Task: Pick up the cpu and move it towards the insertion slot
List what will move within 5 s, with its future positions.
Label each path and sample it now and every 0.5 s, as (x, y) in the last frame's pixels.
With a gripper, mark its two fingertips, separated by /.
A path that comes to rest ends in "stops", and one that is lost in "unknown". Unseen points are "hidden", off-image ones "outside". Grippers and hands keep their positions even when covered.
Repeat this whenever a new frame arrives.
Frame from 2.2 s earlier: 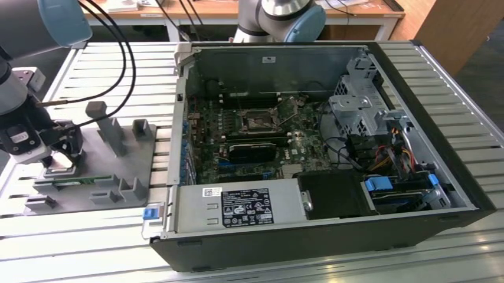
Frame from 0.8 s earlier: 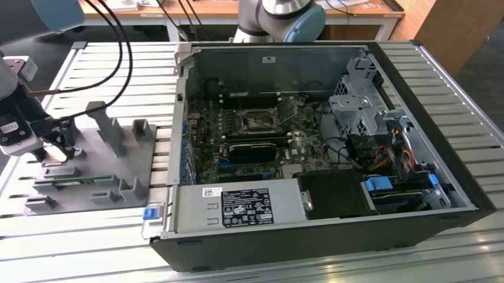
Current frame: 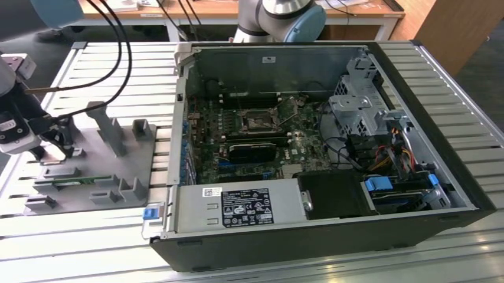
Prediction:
silver CPU chip: (52, 154) (50, 152) (49, 150) (48, 148) (47, 147) (46, 147) (45, 146) (44, 145) stops
gripper: (71, 153)/(47, 154) (70, 151)/(45, 153) (68, 149)/(43, 151) (67, 148)/(42, 150) (66, 147)/(42, 149) (66, 147)/(41, 148) (65, 146)/(40, 148) (65, 145)/(40, 147) (64, 144)/(39, 146) stops

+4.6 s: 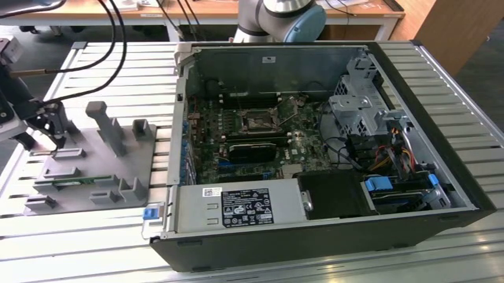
silver CPU chip: (43, 143) (41, 142) (40, 141) (39, 139) (38, 138) (37, 137) (36, 136) (35, 135) (34, 134) stops
gripper: (63, 143)/(37, 145) (62, 142)/(36, 144) (61, 141)/(35, 142) (59, 139)/(34, 141) (58, 138)/(32, 140) (57, 137)/(31, 138) (56, 136)/(30, 137) (55, 135)/(29, 136) (54, 134)/(28, 135) stops

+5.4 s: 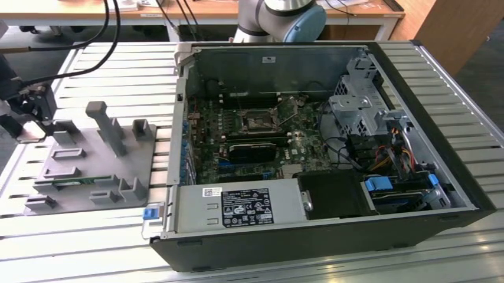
silver CPU chip: (31, 131) (31, 131) (30, 130) (29, 129) (28, 128) (26, 127) (25, 125) (24, 124) (22, 122) (20, 121) (18, 119)
gripper: (52, 131)/(25, 133) (52, 130)/(25, 132) (51, 130)/(24, 131) (50, 129)/(23, 130) (49, 127)/(22, 129) (48, 126)/(21, 128) (47, 125)/(19, 126) (46, 123)/(18, 125) (45, 122)/(17, 123) (43, 120)/(15, 122) (42, 118)/(13, 120)

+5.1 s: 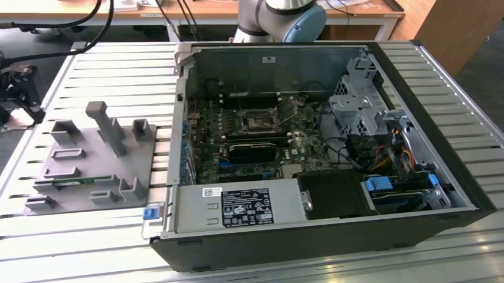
silver CPU chip: (18, 119) (16, 117) (15, 115) (13, 113) (11, 112) (8, 108) (5, 105) (4, 101) (2, 98) (0, 96) (0, 92)
gripper: (42, 118)/(13, 120) (40, 116)/(11, 118) (39, 115)/(10, 116) (37, 112)/(8, 114) (35, 110)/(5, 111) (32, 106)/(2, 108) (29, 104)/outside (27, 101)/outside (25, 98)/outside (22, 95)/outside (19, 90)/outside

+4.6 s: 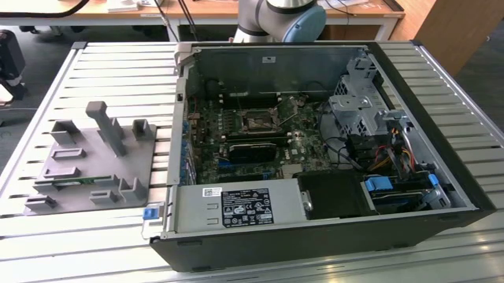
silver CPU chip: (0, 95) (0, 92) hidden hidden hidden hidden (0, 78) stops
gripper: (22, 94)/outside (18, 89)/outside (14, 84)/outside (11, 80)/outside (11, 79)/outside (16, 78)/outside (21, 78)/outside (23, 78)/outside stops

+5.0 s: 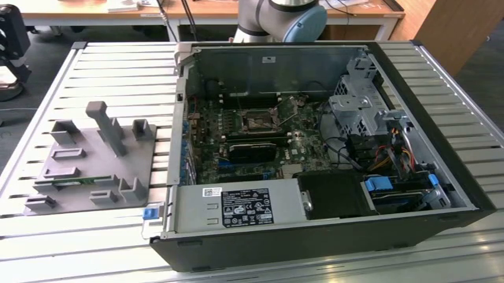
silver CPU chip: (2, 76) (3, 76) (5, 76) (5, 76) (7, 76) (8, 76) (9, 76) (10, 76) stops
gripper: (27, 78)/outside (28, 78)/outside (30, 78)/outside (31, 78)/outside (32, 77)/outside (33, 77)/outside (34, 77)/(1, 79) (35, 77)/(2, 79) (36, 77)/(3, 78) stops

